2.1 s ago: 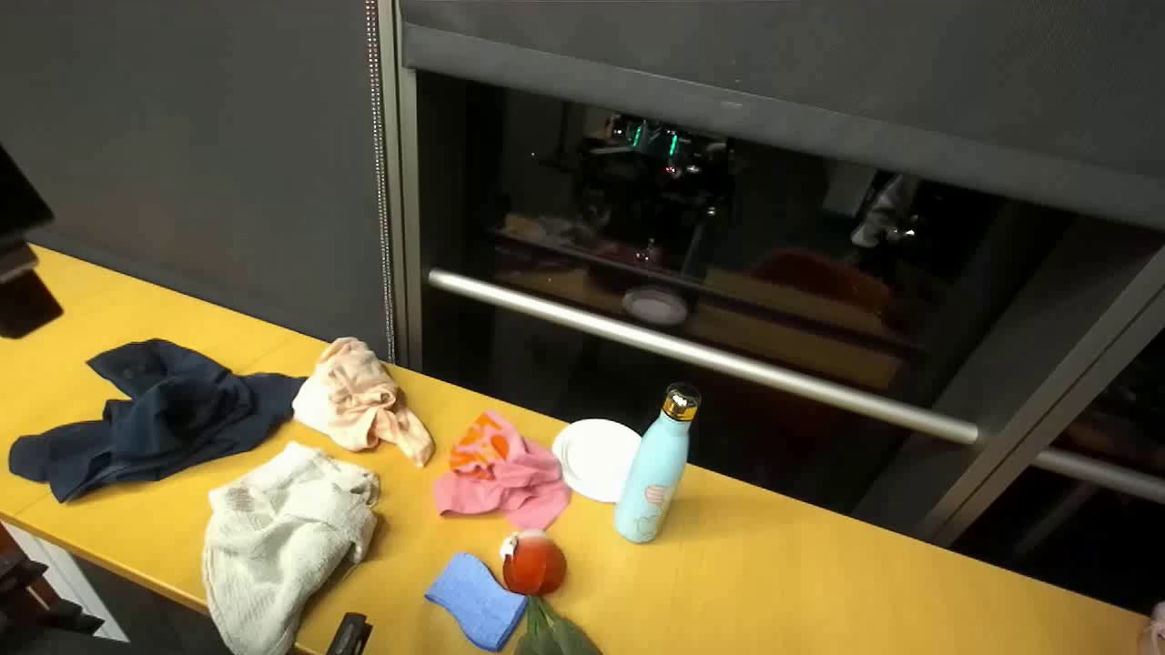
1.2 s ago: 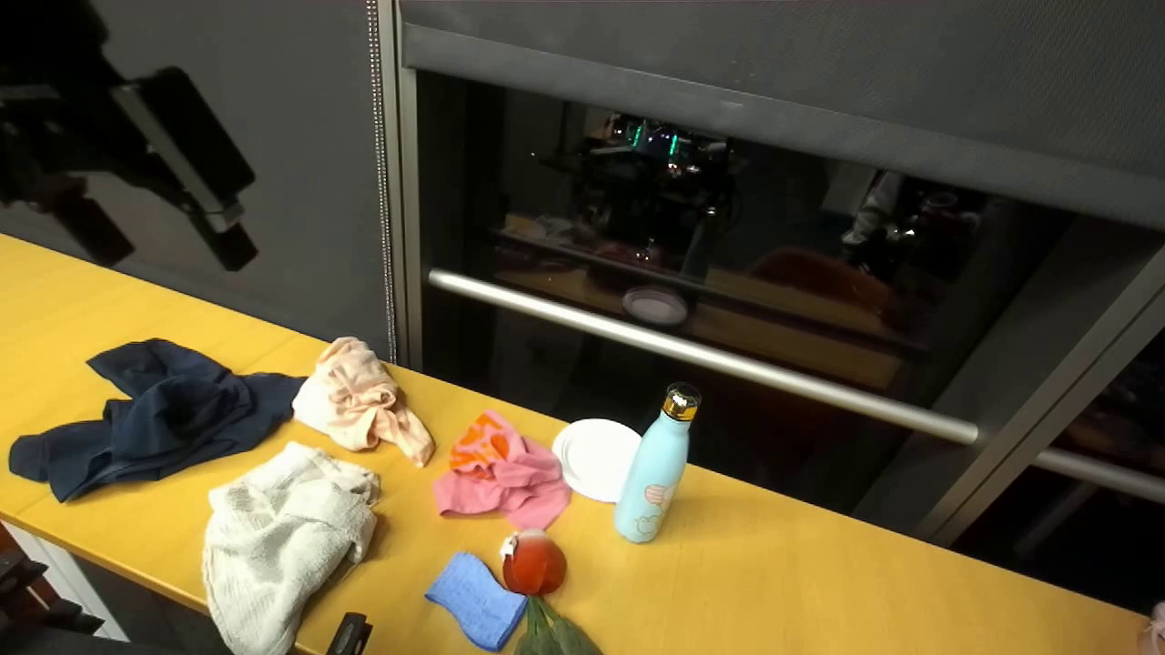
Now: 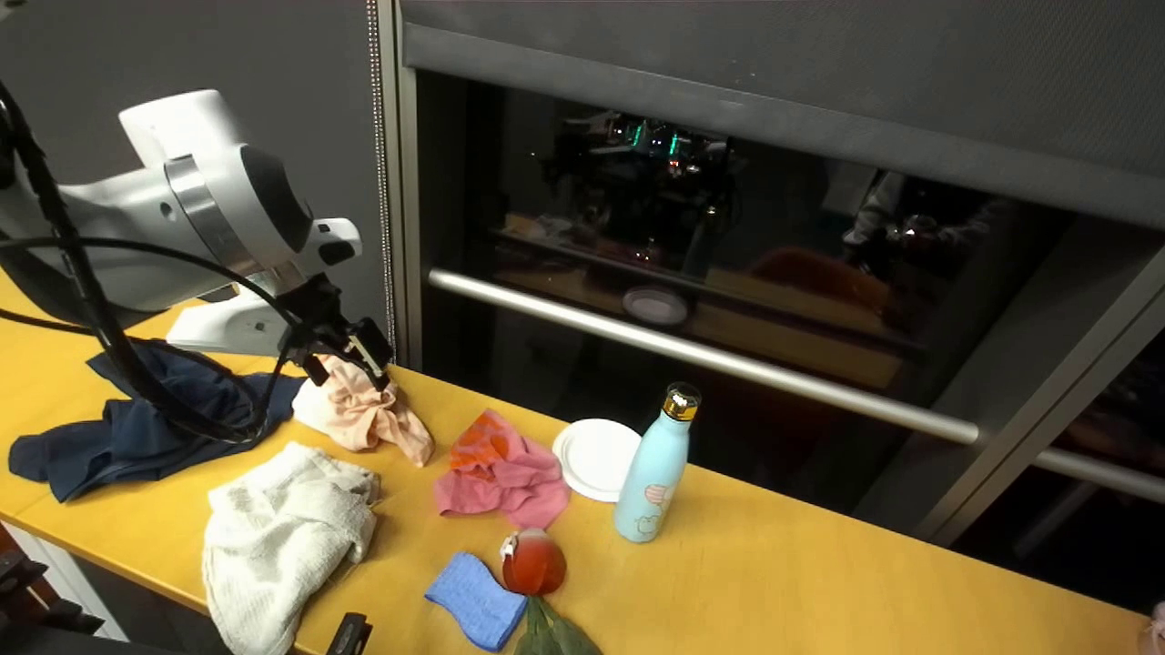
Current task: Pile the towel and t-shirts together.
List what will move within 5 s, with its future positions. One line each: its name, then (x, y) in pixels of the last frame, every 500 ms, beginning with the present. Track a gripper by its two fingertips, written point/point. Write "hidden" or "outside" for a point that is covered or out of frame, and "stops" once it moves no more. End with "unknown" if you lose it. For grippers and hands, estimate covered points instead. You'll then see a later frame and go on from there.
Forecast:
peach t-shirt: (359, 400) (359, 400) (359, 400) (359, 400) (359, 402) (359, 403) (351, 394) (290, 346) (229, 298) (179, 271) (174, 326)
gripper: (383, 386)/(327, 382) (396, 359)/(347, 355) (395, 369)/(347, 363) (395, 368)/(353, 356) (376, 370)/(336, 357) (363, 377)/(343, 369) (359, 355)/(356, 353) (350, 262)/(346, 260) (242, 153)/(237, 150) (154, 180)/(147, 177) (146, 261)/(127, 252)

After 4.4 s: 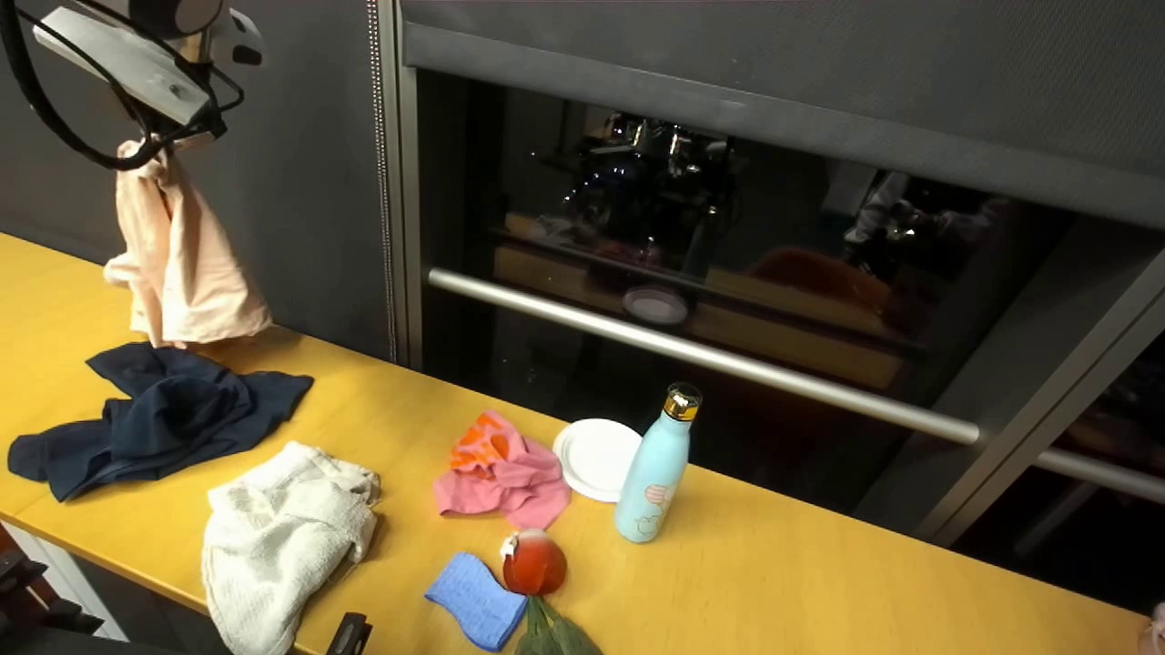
peach t-shirt: (180, 260) (175, 315) (170, 369) stops
gripper: (164, 162)/(158, 158) (139, 256)/(129, 251) (191, 252)/(139, 226) (312, 273)/(243, 255) (416, 310)/(355, 305) (486, 446)/(437, 436) (515, 492)/(482, 472) (524, 458)/(500, 437) (517, 454)/(496, 432) (510, 464)/(493, 439) (508, 465)/(492, 439)

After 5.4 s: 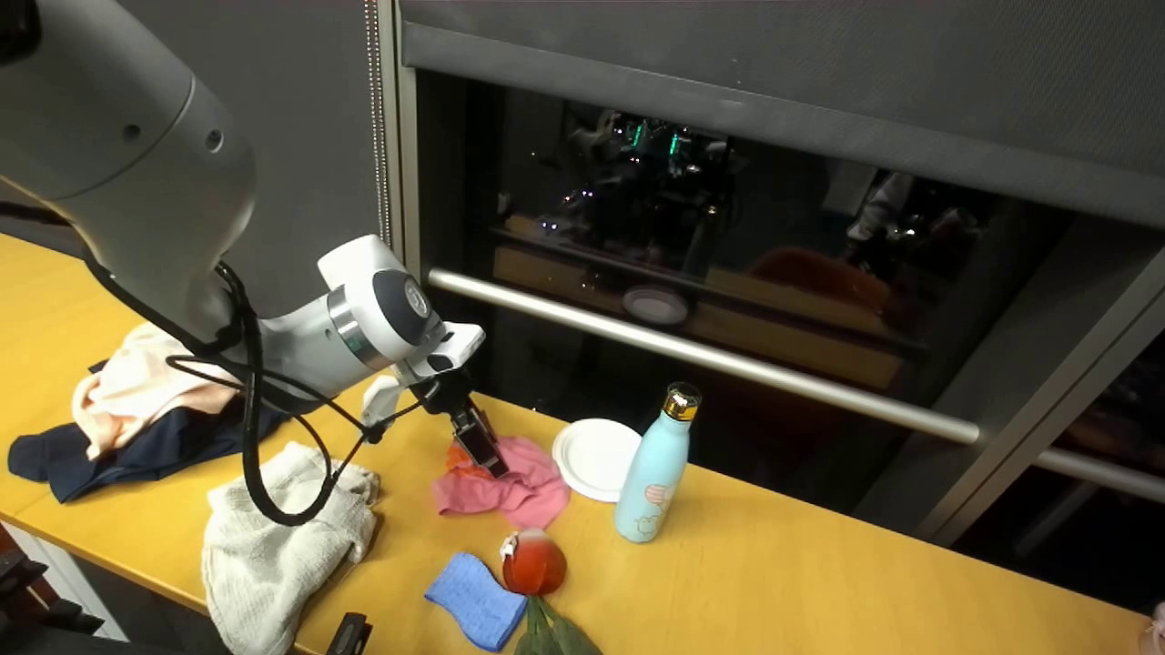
pink and orange t-shirt: (501, 477) (502, 480) (470, 445) (418, 377) (353, 335) (275, 328) (233, 369) (236, 397) stops
gripper: (502, 471)/(492, 447) (495, 477)/(492, 468) (472, 421)/(471, 419) (433, 303)/(431, 301) (368, 263)/(366, 262) (271, 253)/(267, 251) (206, 307)/(200, 306) (260, 300)/(213, 298) (369, 313)/(305, 328) (399, 336)/(341, 356) (419, 252)/(369, 280)

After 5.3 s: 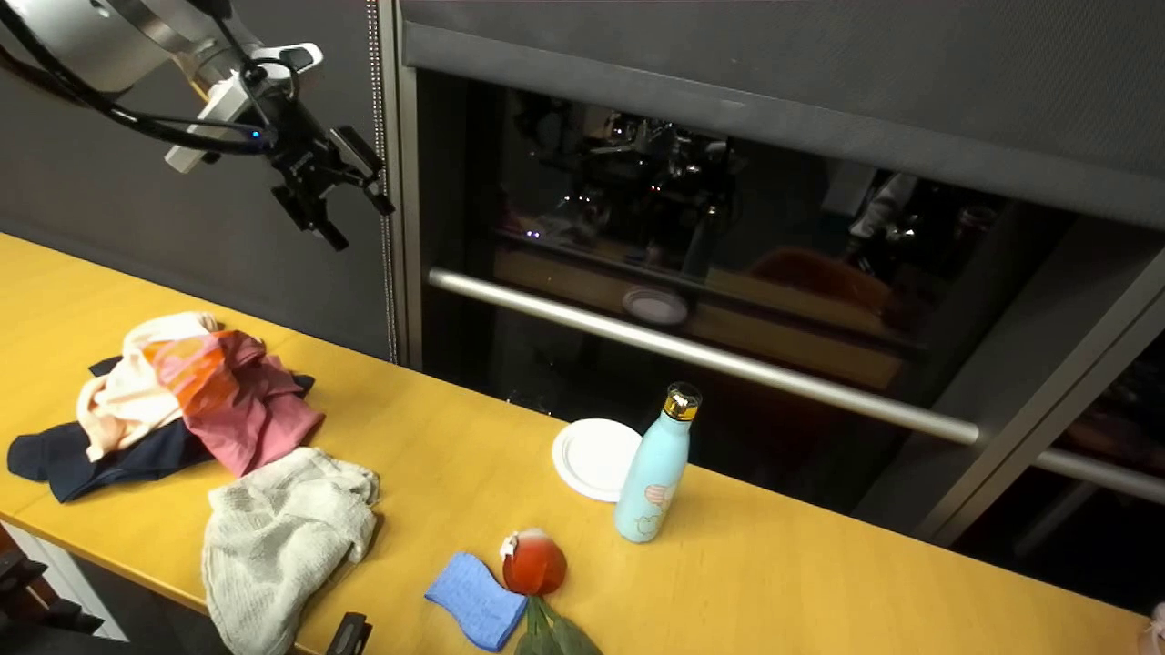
off-white towel: (284, 539) (284, 539) (284, 539) (284, 539) (284, 539) (284, 539) (287, 540) (291, 541) (297, 515) (295, 422) (260, 316)
gripper: (390, 214)/(348, 247) (302, 300)/(285, 326) (251, 461)/(249, 449) (308, 533)/(287, 504) (341, 492)/(307, 468) (330, 501)/(291, 477) (347, 535)/(309, 513) (345, 528)/(328, 518) (324, 495)/(320, 493) (306, 353)/(302, 352) (238, 200)/(234, 199)

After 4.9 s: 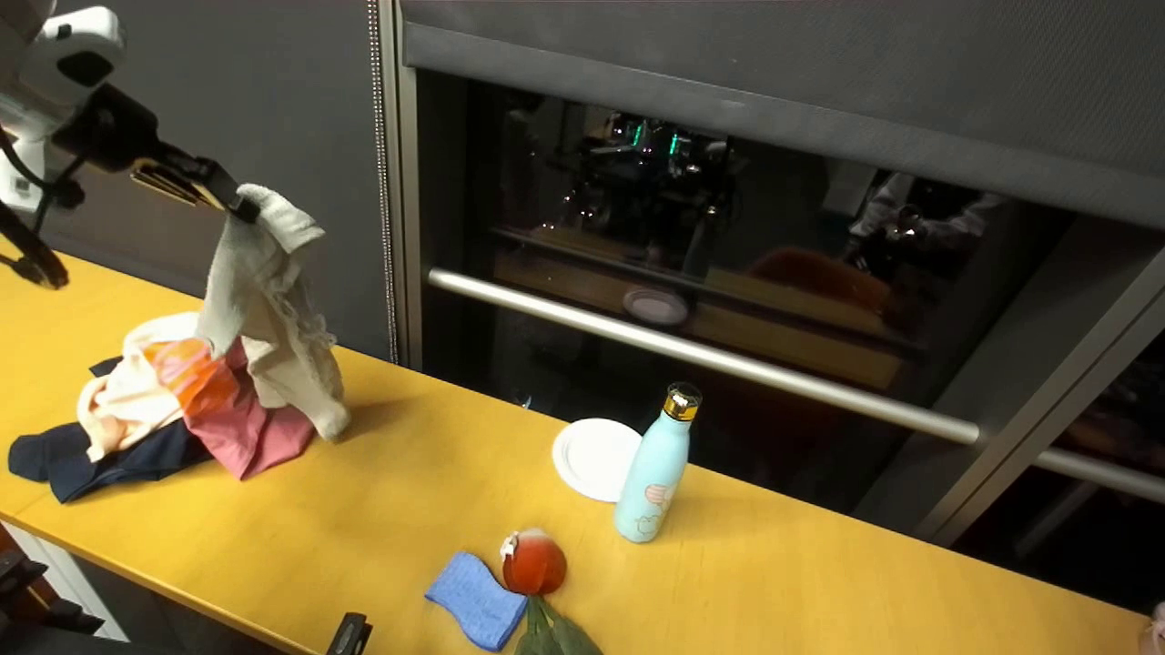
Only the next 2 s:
off-white towel: (271, 309) (230, 334) (189, 358) (190, 374) (180, 373)
gripper: (254, 215)/(250, 214) (175, 248)/(169, 248) (118, 339)/(113, 338) (134, 378)/(126, 378) (125, 334)/(85, 333)

